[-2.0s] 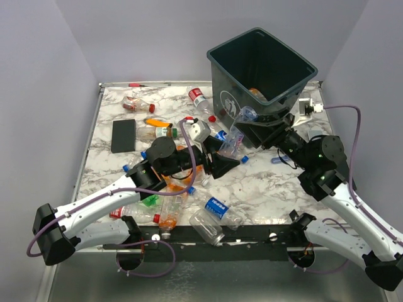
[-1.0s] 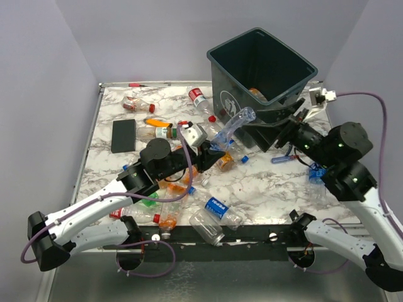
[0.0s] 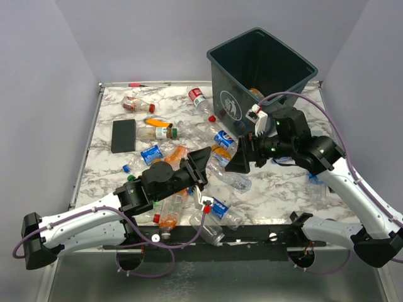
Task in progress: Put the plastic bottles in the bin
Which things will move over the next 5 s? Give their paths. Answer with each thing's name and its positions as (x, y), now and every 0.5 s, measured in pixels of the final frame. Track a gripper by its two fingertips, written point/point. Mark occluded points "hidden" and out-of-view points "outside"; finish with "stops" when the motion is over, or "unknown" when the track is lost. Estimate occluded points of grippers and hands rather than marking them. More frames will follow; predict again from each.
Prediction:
clear bottle with white cap: (228, 174) (229, 174) (244, 157) (247, 150) (250, 148) (247, 150) (239, 152) (228, 152) (227, 152) (228, 145) (283, 73)
robot's left gripper: (211, 150)/(209, 154) (214, 149)/(212, 153) (202, 128)/(212, 151) (228, 126)/(243, 143) (246, 136)/(249, 142) (252, 144)/(253, 146) (236, 138)/(239, 142) (232, 144)/(235, 148) (231, 146)/(234, 150) (226, 138)/(239, 157) (172, 121)/(198, 132)
robot's right gripper: (226, 168)/(239, 160) (223, 183)/(228, 178) (236, 165)/(240, 161) (237, 157)/(240, 151) (238, 154)/(242, 148) (235, 157)/(238, 149) (253, 154)/(263, 134) (224, 127)/(236, 117) (224, 130)/(231, 124) (227, 127)/(231, 125) (292, 51)/(302, 52)

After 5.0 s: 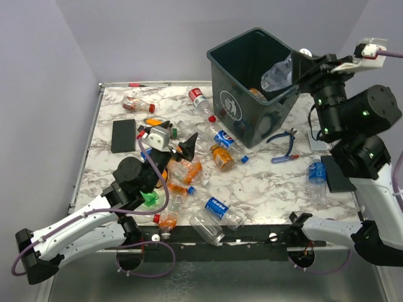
clear bottle with white cap: (283, 72) (271, 69) hidden hidden hidden hidden hidden hidden hidden hidden hidden
blue-label bottle with blue cap: (216, 208) (216, 208) (216, 208) (216, 208) (216, 208) (218, 206) (221, 203) (224, 201) (230, 164) (232, 156) (230, 156)
robot's left gripper: (171, 121)/(197, 133) (156, 131)/(183, 138) (158, 131)/(184, 138) (172, 135)/(197, 143) (201, 147)/(219, 164) (182, 140)/(205, 152) (182, 140)/(205, 152) (183, 140)/(205, 152) (185, 131)/(208, 142) (223, 143)/(236, 161) (233, 149)/(242, 162)
robot's right gripper: (293, 50)/(302, 51) (273, 49)/(281, 52) (270, 50)/(292, 55) (255, 137)/(268, 136) (237, 184)/(248, 185) (219, 208)/(233, 203) (218, 214)/(231, 208) (222, 209)/(230, 206) (230, 175)/(236, 170) (226, 168)/(231, 161) (223, 170)/(228, 163)

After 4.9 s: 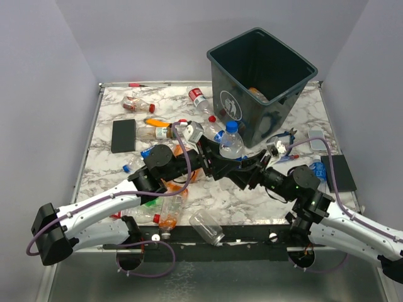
blue-label bottle with blue cap: (231, 156) (226, 156) (217, 153) (208, 158) (204, 160) (203, 161) (208, 158) (264, 84) (275, 44) (273, 83) hidden
robot's left gripper: (232, 149)/(241, 162) (233, 150)/(239, 158) (221, 144)/(227, 155) (213, 151)/(220, 161) (211, 149)/(218, 160) (210, 150)/(217, 160) (206, 145)/(221, 166) (190, 135)/(211, 152) (176, 132)/(200, 144) (169, 132)/(194, 141) (173, 134)/(198, 144)
robot's right gripper: (224, 169)/(228, 162) (221, 174)/(231, 160) (245, 148)/(258, 132) (214, 133)/(229, 125) (210, 136)/(221, 131) (204, 141)/(219, 134) (213, 137)/(219, 135) (284, 62)/(293, 61) (288, 19)/(298, 21) (268, 42)/(288, 48) (265, 61)/(289, 64)

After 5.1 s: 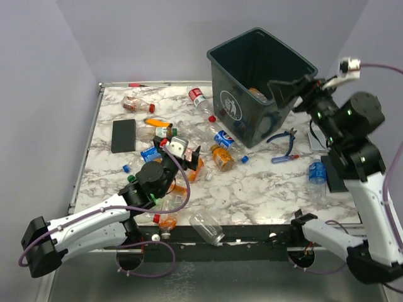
clear jar with silver lid: (207, 227) (207, 227) (207, 227) (207, 228) (207, 228) (210, 212) (220, 163) (238, 145) (237, 142) (233, 142) (226, 142)
robot's left gripper: (176, 135)/(200, 146) (181, 138)/(204, 148) (159, 145)/(184, 150) (151, 147)/(176, 150) (150, 147)/(175, 150) (150, 147)/(176, 150) (186, 129)/(208, 141) (228, 139)/(237, 159) (233, 146)/(239, 164) (231, 148)/(236, 164) (225, 146)/(232, 162)
robot's right gripper: (269, 81)/(291, 81) (245, 163)/(258, 162) (212, 207)/(226, 199) (200, 223)/(217, 210) (196, 225)/(212, 212) (199, 213)/(212, 204) (223, 142)/(239, 139) (240, 133)/(255, 129) (232, 135)/(247, 130) (222, 138)/(242, 131) (211, 140)/(231, 137)

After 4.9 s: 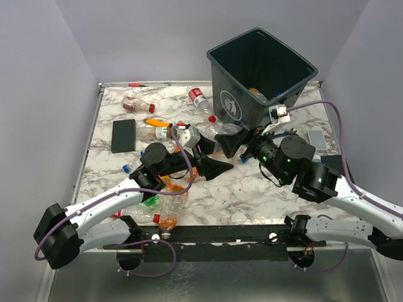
clear jar with silver lid: (227, 142) (224, 140) (246, 113) (294, 43) (287, 45) (270, 88) hidden hidden hidden hidden hidden
Pocari Sweat bottle with white cap: (317, 180) (317, 180) (317, 180) (317, 180) (317, 180) (317, 180) (317, 180) (317, 180) (317, 180) (314, 179) (306, 175)
robot's left gripper: (227, 147)/(233, 163) (224, 144)/(231, 160) (212, 137)/(225, 157) (193, 128)/(213, 140) (191, 129)/(212, 140) (191, 129)/(212, 140) (192, 130)/(213, 141) stops
robot's right gripper: (215, 136)/(235, 132) (212, 146)/(227, 143) (230, 115)/(248, 110) (279, 46)/(302, 50) (277, 43)/(295, 49) (271, 56)/(295, 63) (305, 69)/(328, 82) (295, 151)/(314, 167) (320, 162)/(335, 182) (309, 163)/(324, 180) (306, 166)/(316, 177)

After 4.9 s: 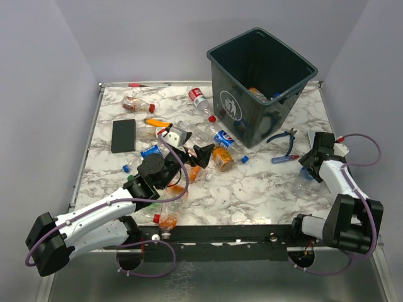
Pocari Sweat bottle with white cap: (306, 176) (307, 168) (327, 130) (280, 107) (232, 85) (213, 94) (206, 102) (210, 109) (212, 113) (223, 102) (248, 72)
robot's left gripper: (193, 133)/(214, 144) (193, 133)/(214, 144) (187, 129)/(209, 139) (190, 121)/(208, 140) (204, 108)/(218, 132) (204, 106)/(219, 129) (219, 117)/(224, 127) (216, 122)/(223, 132) (216, 129)/(222, 139) (215, 130)/(222, 140) (168, 118)/(192, 130)
robot's right gripper: (306, 166)/(316, 177) (311, 159)/(317, 166) (327, 123)/(335, 128) (287, 93)/(291, 91) (232, 86)/(234, 79) (211, 95)/(210, 89) (209, 107)/(207, 96) (228, 103)/(235, 83) (217, 93)/(227, 78) (207, 93)/(210, 88) (245, 54)/(253, 52)

